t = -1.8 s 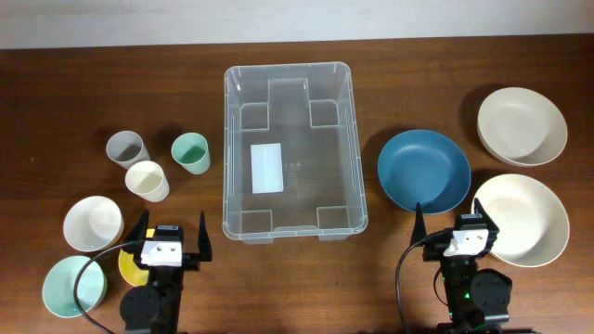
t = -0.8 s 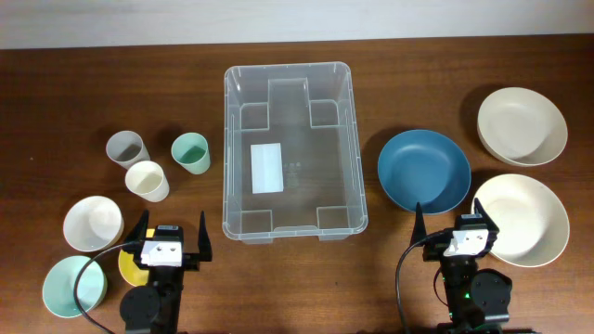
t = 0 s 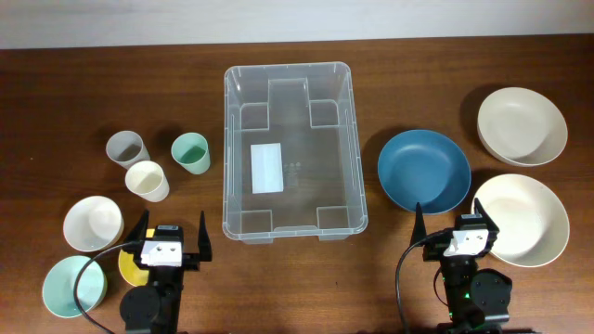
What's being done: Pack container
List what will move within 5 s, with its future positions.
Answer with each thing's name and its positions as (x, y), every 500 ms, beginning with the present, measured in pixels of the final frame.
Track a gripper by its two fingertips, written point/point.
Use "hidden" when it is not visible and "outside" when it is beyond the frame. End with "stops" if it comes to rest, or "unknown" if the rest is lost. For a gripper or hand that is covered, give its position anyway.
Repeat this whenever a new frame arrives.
blue bowl: (424, 172) (424, 172) (424, 172) (424, 172) (422, 171) (420, 171) (415, 165) (404, 152) (401, 108) (328, 107) (290, 128)
robot's left gripper: (148, 211)/(201, 212) (148, 211)/(200, 211) (142, 173)/(197, 174) (152, 166)/(204, 170) stops
robot's right gripper: (419, 204)/(471, 201) (425, 202)/(475, 204) (445, 165)/(498, 175) (452, 148)/(494, 163) (436, 155)/(473, 169) (429, 159)/(458, 171) (437, 164)/(448, 169) (437, 164)/(437, 164) (458, 122)/(458, 122) (376, 92)/(376, 92) (327, 111)/(327, 111)

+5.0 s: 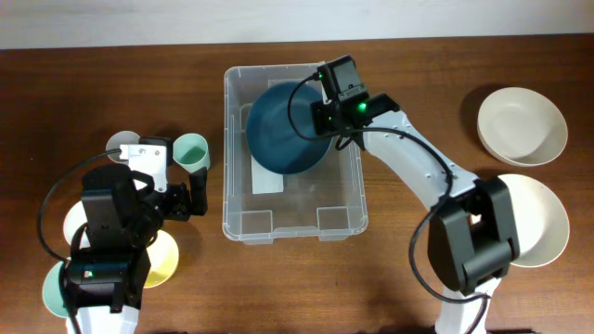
large beige bowl: (522, 126) (522, 126) (522, 126) (522, 126) (522, 126) (522, 126) (525, 134) (526, 136) (433, 73) (344, 51) (301, 108)
robot's left gripper: (152, 167)/(204, 170) (154, 168)/(205, 171) (154, 168)/(205, 171) (154, 169)/(206, 171) (154, 169)/(206, 172) (154, 169)/(206, 172) (154, 169)/(206, 172) (154, 169)/(206, 172) (154, 169)/(206, 172) (130, 183)/(184, 178) (81, 198)/(133, 175)
robot's right gripper: (327, 111)/(327, 111) (319, 115)/(335, 110) (383, 46)/(425, 41) (475, 105)/(516, 110) (464, 127)/(501, 133) (471, 134)/(496, 136) (480, 135)/(486, 135) (484, 134)/(484, 134) (438, 43)/(438, 43) (289, 106)/(289, 106) (281, 144)/(281, 143)

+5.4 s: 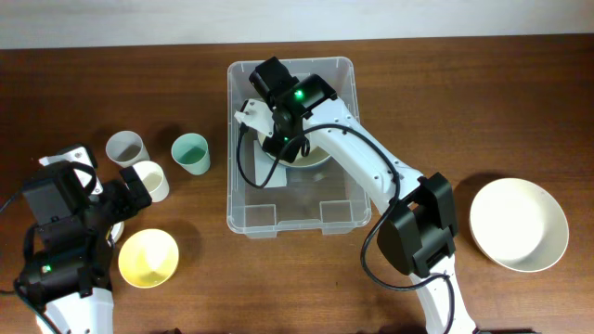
large cream bowl: (519, 225) (519, 225) (519, 225) (519, 225) (519, 225) (519, 225) (521, 214) (509, 194) (435, 170) (360, 147) (300, 128)
robot's right gripper: (277, 152)/(283, 139) (341, 85)/(362, 75) (495, 121)/(541, 148) (467, 174)/(505, 201) (465, 185)/(496, 207) (473, 194)/(486, 203) (482, 199)/(482, 199) (472, 135)/(472, 135) (316, 105)/(316, 105) (287, 140)/(287, 139) (280, 150)/(291, 125)

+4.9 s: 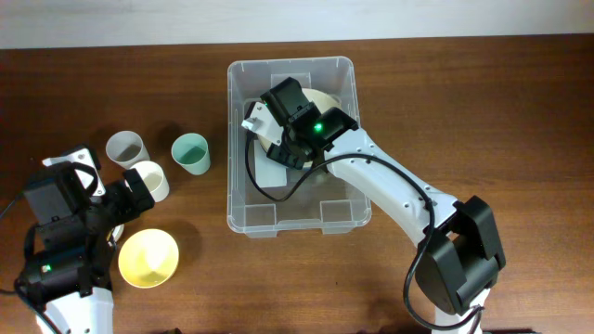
gray cup: (128, 151) (128, 151) (128, 151) (128, 151) (128, 151) (130, 151) (132, 147) (149, 127) (254, 118) (300, 161) (336, 197)
robot's left gripper: (86, 200)/(138, 178) (87, 201)/(138, 179) (93, 195)/(146, 176) (66, 146)/(120, 128) (56, 157)/(104, 138) (97, 161)/(123, 151) (120, 154)/(120, 154) (100, 111)/(101, 111) (278, 133)/(278, 133) (318, 174)/(318, 174) (323, 190)/(323, 190)
robot's right gripper: (280, 150)/(291, 125) (324, 95)/(370, 69) (470, 144)/(524, 165) (492, 186)/(545, 218) (474, 197)/(525, 224) stops

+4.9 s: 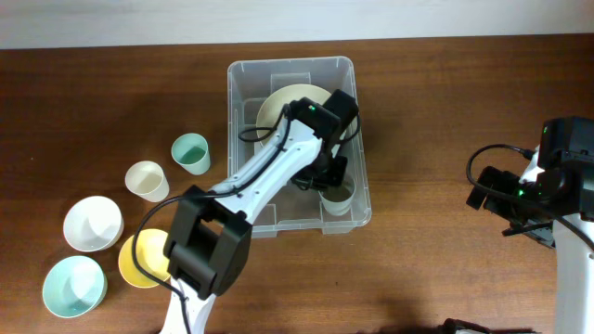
cream cup: (148, 181) (148, 181) (148, 181) (148, 181) (148, 181) (148, 181) (148, 181) (152, 181) (155, 180) (183, 164) (259, 144)
robot's left gripper: (322, 186)/(323, 186) (309, 193)/(331, 198) (276, 138)/(308, 143) (105, 147)/(142, 131) (127, 191)/(158, 175) (126, 196)/(157, 180) (126, 200)/(157, 184) (137, 194)/(150, 187) (144, 190)/(144, 190) (134, 161)/(134, 161) (264, 141)/(265, 141)

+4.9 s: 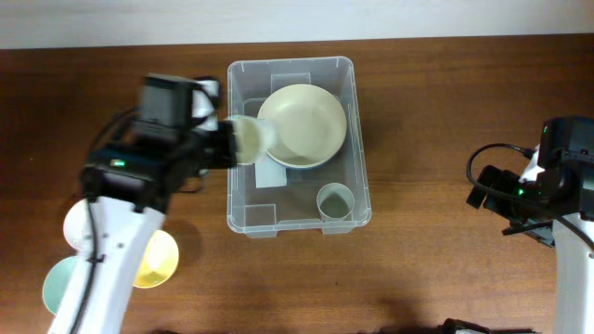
cream cup: (248, 139) (301, 162) (329, 180) (336, 194) (336, 199) stops
green cup: hidden (191, 153) (191, 153) (191, 153) hidden (191, 153) (189, 158) (191, 137) (282, 133) (323, 167) (339, 188)
robot's left gripper: (238, 139)/(239, 139) (311, 155)/(311, 155) (310, 177)/(311, 177) (313, 188)/(327, 191) (262, 160)/(295, 162) (133, 140)/(167, 125) (169, 169)/(182, 165) (176, 156)/(176, 156) (261, 127)/(261, 127) (334, 181)/(334, 181) (319, 182)/(320, 182)

